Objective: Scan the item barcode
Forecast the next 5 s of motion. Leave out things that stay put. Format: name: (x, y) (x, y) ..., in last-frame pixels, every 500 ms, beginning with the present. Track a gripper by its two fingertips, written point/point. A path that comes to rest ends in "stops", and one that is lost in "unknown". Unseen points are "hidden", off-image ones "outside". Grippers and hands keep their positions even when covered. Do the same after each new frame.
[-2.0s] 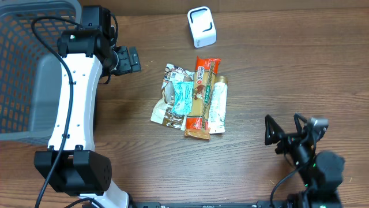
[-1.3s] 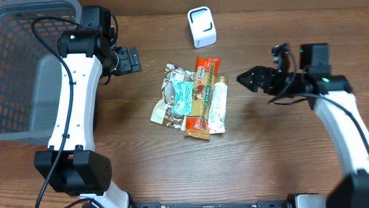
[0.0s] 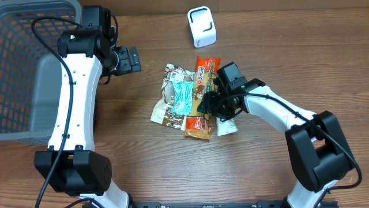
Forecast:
white tube with gold cap: (225, 107) (237, 101) (249, 95) (251, 93) (251, 91) (250, 94) (254, 109) (255, 105) (255, 105) (251, 104) (244, 100)
right gripper: (199, 110)/(219, 117) (229, 102)/(238, 104) (259, 94)/(257, 91) (245, 88)/(244, 83) (220, 83)/(222, 77) (212, 85)/(216, 78) (235, 97)/(256, 103) (269, 79)/(281, 84) (270, 86)/(276, 91) (262, 88)/(270, 94) (254, 94)/(258, 100)

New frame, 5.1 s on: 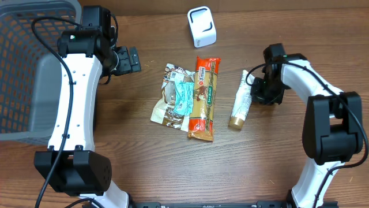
white tube with gold cap: (242, 99) (238, 99) (240, 99) (251, 98) (262, 94) (264, 94) (257, 104) (240, 123) (238, 123) (240, 116) (241, 109)
right gripper: (253, 95)/(256, 102) (240, 99)/(257, 106) (235, 108)/(251, 112) (248, 105)/(264, 108) (253, 90)/(271, 92) (254, 81)/(268, 83) (245, 88)/(259, 89) (232, 94)/(244, 96) (229, 106)/(248, 109) (232, 103)/(246, 109) (235, 99)/(245, 109)

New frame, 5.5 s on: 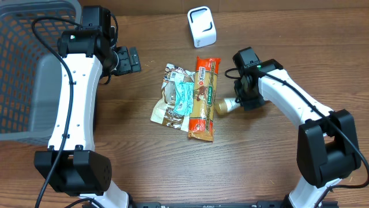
white tube with gold cap: (243, 102) (243, 101) (242, 101) (243, 101) (246, 101) (248, 102) (246, 106) (246, 106) (246, 104) (247, 97) (249, 67)
right gripper: (238, 96)/(243, 109) (240, 95)/(246, 105) (242, 94)/(248, 102) (244, 94)/(249, 101) (242, 96)/(242, 105) (242, 94)/(243, 100) (240, 101)/(247, 104) (240, 111)/(248, 110) (240, 116)/(248, 115) (242, 108)/(247, 110) (243, 82)/(246, 85)

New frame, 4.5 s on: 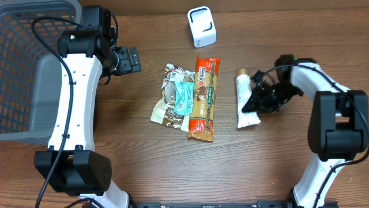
white tube with gold cap: (246, 99) (249, 68) (247, 44) (241, 26) (229, 20) (218, 14) (215, 17) (216, 23) hidden hidden (334, 104)
right gripper: (242, 110)/(247, 112) (243, 83)/(246, 86) (240, 61)/(244, 65) (234, 43)/(239, 46) (222, 31)/(228, 32) (210, 19)/(217, 18) (207, 18)/(215, 16) (211, 23)/(220, 20) (234, 34)/(243, 33) (274, 65)/(284, 70) (314, 96)/(326, 107)

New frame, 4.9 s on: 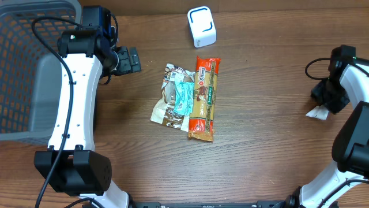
white tube with gold cap: (333, 102) (338, 110) stops
orange spaghetti packet: (204, 99) (204, 99) (204, 99) (204, 99) (204, 99) (203, 98) (204, 101) (194, 102) stops
brown and white snack pouch: (174, 98) (174, 98) (174, 98) (174, 98) (173, 97) (171, 97) (171, 97) (164, 101) stops
small teal packet: (183, 98) (183, 98) (183, 98) (183, 98) (183, 98) (182, 98) (182, 99) (175, 101) stops
right gripper: (315, 98)/(326, 110) (298, 80)/(313, 91) (232, 66)/(253, 78) (191, 91)/(212, 100) (190, 97)/(210, 101) (188, 99)/(208, 102) (193, 101)/(206, 102) (199, 91)/(205, 91) (225, 92)/(229, 94) (182, 118)/(202, 117) (187, 133)/(204, 130)

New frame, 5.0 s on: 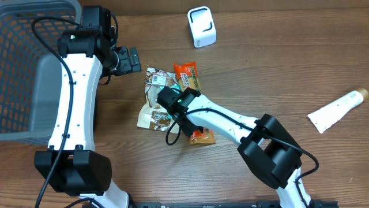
orange spaghetti packet: (194, 104) (194, 101) (204, 96) (227, 93) (244, 92) (248, 94) (248, 94) (248, 94) (248, 94) (244, 94) (241, 93)
right gripper: (187, 133)/(204, 130) (190, 127)/(206, 125) (208, 118)/(217, 117) (237, 112)/(246, 116) (253, 101)/(264, 108) (250, 79)/(255, 83) (244, 87)/(257, 92) (249, 90)/(267, 94) (250, 106)/(268, 108) (244, 111)/(250, 113) (240, 112)/(246, 114)

